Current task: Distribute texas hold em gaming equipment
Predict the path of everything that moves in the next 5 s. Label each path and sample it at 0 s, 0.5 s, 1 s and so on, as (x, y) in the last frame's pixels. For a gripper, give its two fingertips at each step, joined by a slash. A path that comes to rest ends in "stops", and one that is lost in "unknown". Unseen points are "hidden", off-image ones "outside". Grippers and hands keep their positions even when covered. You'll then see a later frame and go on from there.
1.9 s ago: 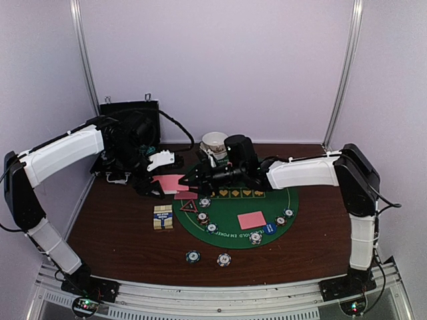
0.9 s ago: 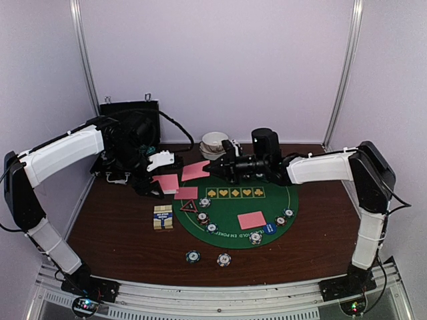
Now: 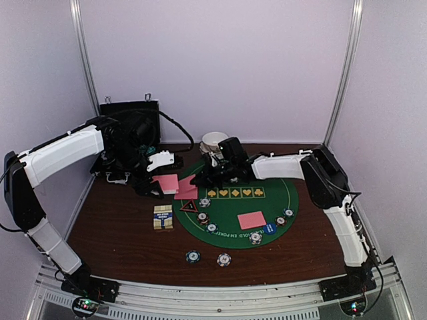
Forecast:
red-backed playing card: (187, 184) (186, 189) stops
red-backed playing card: (164, 182) (164, 182) (164, 182) (164, 182) (164, 181) (164, 181) (163, 180) (167, 181) (172, 181) (181, 177) (206, 167)
robot's right gripper: (192, 183)/(192, 183) (191, 186)/(194, 188) (190, 181)/(203, 186) (192, 164)/(204, 175) (178, 175)/(186, 188) (167, 176)/(175, 189) (158, 179)/(166, 191) (163, 183)/(169, 193) (175, 182)/(178, 187) (181, 179)/(181, 179) (199, 171)/(199, 171)

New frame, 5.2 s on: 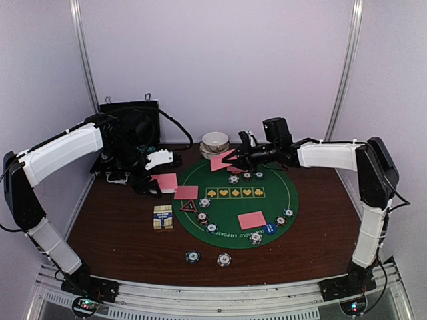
red-backed playing card: (223, 160) (239, 151) (239, 158) (238, 164) (237, 165) (237, 165) hidden hidden (237, 165) hidden hidden
robot's right gripper: (223, 161)/(223, 161) (240, 152)/(240, 152) (240, 157)/(241, 158) (242, 160)/(246, 162) (245, 144)/(255, 149) (199, 176)/(210, 183) (177, 178)/(186, 188) (168, 176)/(176, 188) (161, 181)/(169, 193) (167, 182)/(172, 191) (173, 183)/(175, 188)

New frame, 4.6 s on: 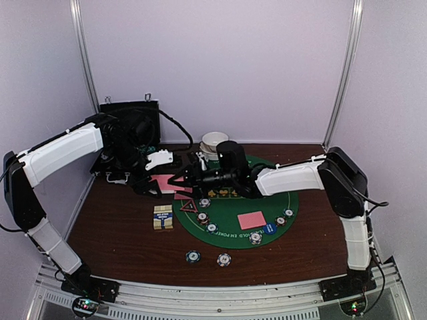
red-backed playing card: (169, 182) (172, 182) (172, 180) (195, 178) (227, 193) (251, 211) (254, 220) stops
robot's right gripper: (169, 182)/(174, 190) (174, 184)/(176, 188) (181, 182)/(181, 183) (204, 177)/(204, 177) (245, 190)/(245, 190) (260, 212)/(260, 212) (267, 211)/(274, 214) (242, 186)/(260, 195) (204, 193)/(228, 201) (197, 192)/(214, 207) (182, 173)/(194, 187)

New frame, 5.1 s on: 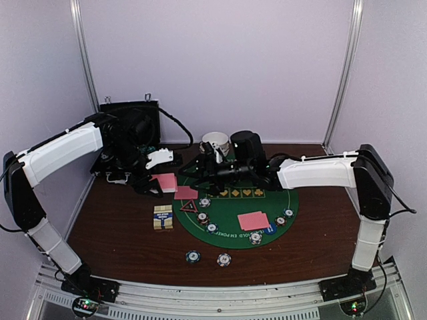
red-backed playing card: (163, 181) (163, 180) (163, 180) (167, 180) (171, 179) (173, 179) (173, 177) (191, 176) (213, 175) (223, 172) (222, 184)
robot's right gripper: (178, 174)/(190, 187) (166, 178)/(175, 191) (158, 179)/(166, 192) (161, 178)/(167, 190) (171, 177)/(175, 186) (176, 175)/(179, 182) (180, 180)/(181, 181) (196, 178)/(196, 178) (220, 171)/(220, 171) (228, 170)/(228, 170) (219, 181)/(219, 181)

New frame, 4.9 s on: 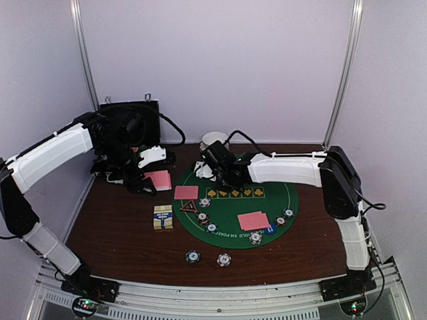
red-backed playing card: (222, 184) hidden hidden (218, 193) stops
red-backed playing card: (157, 179) (156, 179) (156, 179) (156, 179) (156, 179) (156, 179) (157, 178) (157, 178) (158, 177) (162, 178) (166, 179)
robot's right gripper: (220, 175)/(220, 175) (217, 185)/(217, 184) (222, 200)/(224, 185) (217, 171)/(231, 147) (214, 151)/(240, 145) (184, 167)/(200, 181) (167, 170)/(179, 189) (154, 173)/(165, 192) (152, 176)/(161, 192) (157, 175)/(164, 188) (164, 175)/(169, 186)

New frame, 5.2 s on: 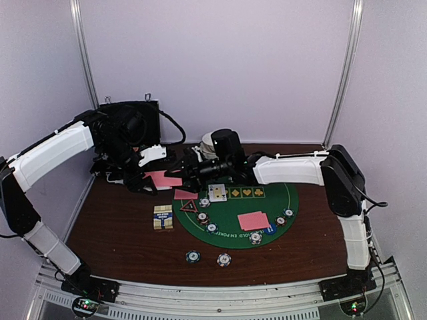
red-backed playing card: (167, 178) (170, 177) (173, 174) (197, 165) (215, 172) (229, 184) hidden hidden (227, 197) stops
robot's right gripper: (166, 175)/(172, 185) (172, 172)/(177, 181) (177, 176)/(178, 177) (203, 164)/(203, 164) (236, 161)/(236, 161) (233, 176)/(233, 176) (226, 188)/(226, 187) (230, 204)/(233, 189) (232, 204)/(236, 188) (233, 195)/(248, 180) (235, 208)/(250, 198)

